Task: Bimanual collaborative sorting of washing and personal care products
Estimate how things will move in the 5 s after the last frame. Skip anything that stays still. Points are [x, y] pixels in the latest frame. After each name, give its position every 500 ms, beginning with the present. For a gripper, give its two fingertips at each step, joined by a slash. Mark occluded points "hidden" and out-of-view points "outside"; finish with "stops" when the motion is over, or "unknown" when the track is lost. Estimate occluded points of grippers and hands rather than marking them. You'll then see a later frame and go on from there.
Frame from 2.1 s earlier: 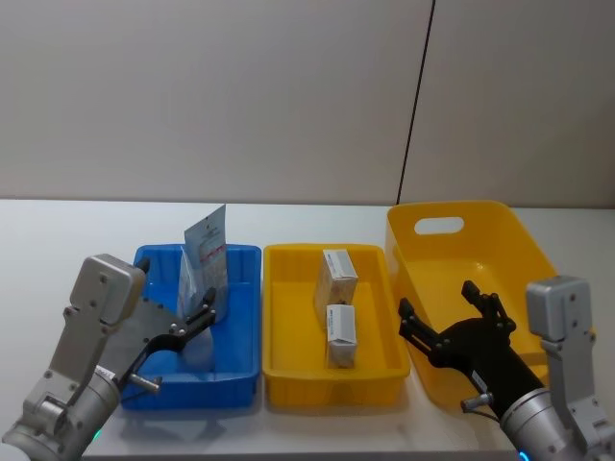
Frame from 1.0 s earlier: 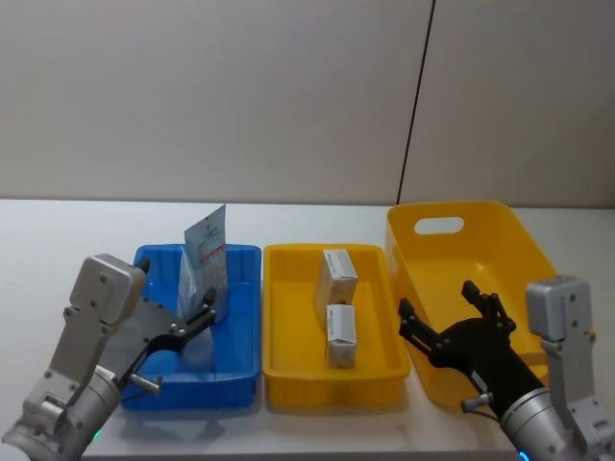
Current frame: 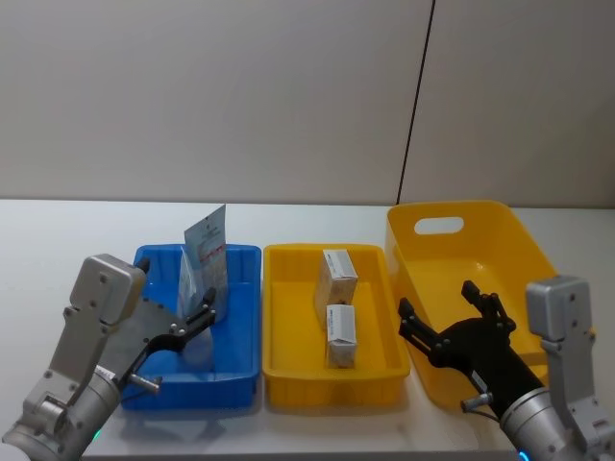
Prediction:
small white and orange carton: [341, 336] [341, 336] [341, 336] [341, 336] [341, 336] [341, 336] [342, 335] [342, 335] [343, 331] [347, 300] [360, 233]
robot's right gripper: [403, 301]/[465, 282] [387, 304]/[447, 285] [350, 314]/[407, 296] [323, 327]/[378, 308] [316, 334]/[370, 315] [313, 336]/[367, 318] [313, 335]/[367, 318] [321, 329]/[359, 318] [331, 326]/[350, 320] [329, 295]/[349, 289] [343, 216]/[365, 210]

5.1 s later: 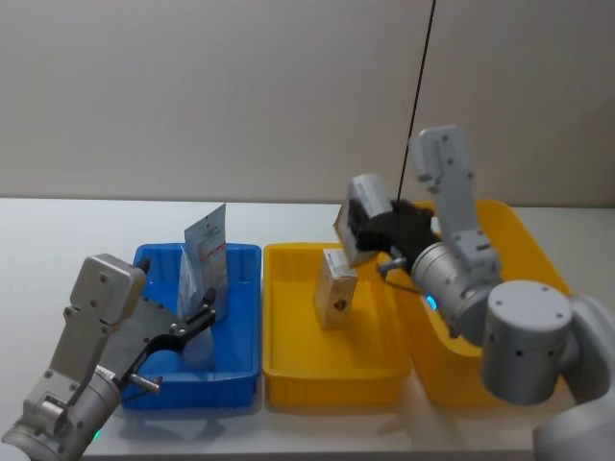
small white and orange carton: [362, 220] [431, 198] [455, 244] [457, 273] [452, 283] stops
robot's left gripper: [149, 262]/[211, 293] [149, 261]/[211, 293] [149, 262]/[211, 293] [149, 262]/[211, 293] [149, 262]/[211, 293] [155, 269]/[216, 299] [172, 287]/[231, 314] [182, 285]/[239, 312] [181, 270]/[237, 296] [190, 266]/[228, 284] [201, 270]/[215, 277]
robot's right gripper: [354, 200]/[375, 195] [421, 178]/[444, 173] [447, 231]/[468, 226] [448, 255]/[477, 248] [438, 265]/[491, 252] stops

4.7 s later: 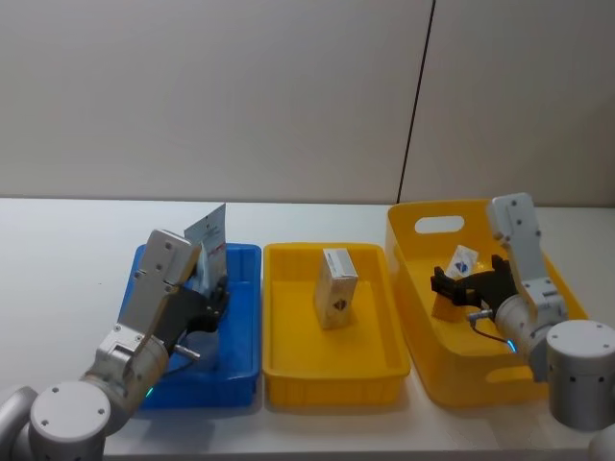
light blue cleanser tube: [201, 308] [202, 306] [202, 306] [207, 256] [218, 169] [235, 115] [254, 124] [272, 144] [289, 150] [289, 155] [285, 161]
robot's left gripper: [195, 267]/[223, 280] [203, 272]/[212, 276] [204, 271]/[212, 275] [208, 227]/[217, 231] [216, 130]/[225, 134] [235, 63]/[245, 68] [253, 81]/[263, 85] [271, 106]/[279, 110] [289, 109]/[297, 113] [298, 118]/[306, 123] [286, 122]/[295, 127]
robot's right gripper: [438, 268]/[492, 255] [438, 268]/[492, 255] [438, 268]/[492, 255] [438, 268]/[492, 255] [438, 268]/[492, 255] [433, 264]/[487, 250] [401, 248]/[454, 227] [359, 236]/[410, 205] [314, 232]/[362, 189] [289, 230]/[337, 181] [288, 232]/[335, 184]

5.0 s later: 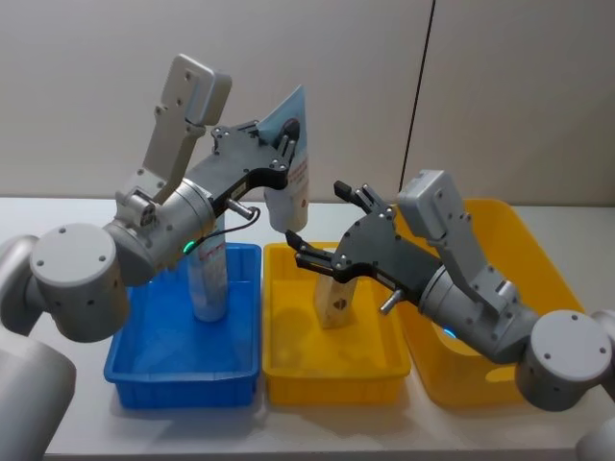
light blue cleanser tube: [285, 161] [286, 161] [290, 162] [297, 167] [301, 171] [302, 174] [302, 175] [299, 175] [306, 172] [356, 158] [417, 145]
robot's left gripper: [286, 122]/[295, 127] [286, 120]/[294, 125] [291, 122]/[299, 127] [299, 129]/[308, 134] [304, 134]/[313, 139] [306, 136]/[315, 141] [307, 136]/[316, 141] [306, 134]/[318, 142] [293, 124]/[335, 150] [283, 120]/[344, 156] [283, 120]/[344, 156]
robot's right gripper: [288, 232]/[335, 184] [290, 231]/[338, 186] [281, 227]/[328, 183] [275, 220]/[322, 179] [265, 215]/[312, 175] [265, 208]/[298, 180] [270, 202]/[291, 185] [271, 202]/[289, 186] [279, 199]/[294, 186] [333, 180]/[347, 171] [406, 164]/[421, 158]

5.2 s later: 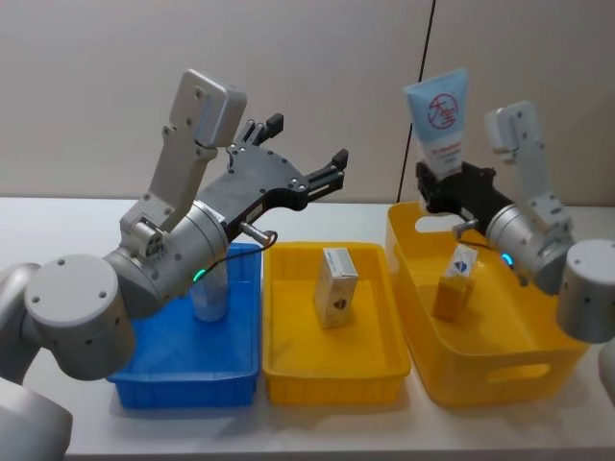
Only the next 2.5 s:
light blue cleanser tube: [439, 142] [441, 167] [442, 192] [444, 217] [449, 255] [474, 283]
robot's right gripper: [422, 163]/[437, 157] [434, 175]/[447, 169] [429, 207]/[441, 200] [442, 244]/[452, 236] [446, 260]/[465, 243] [441, 270]/[476, 241]

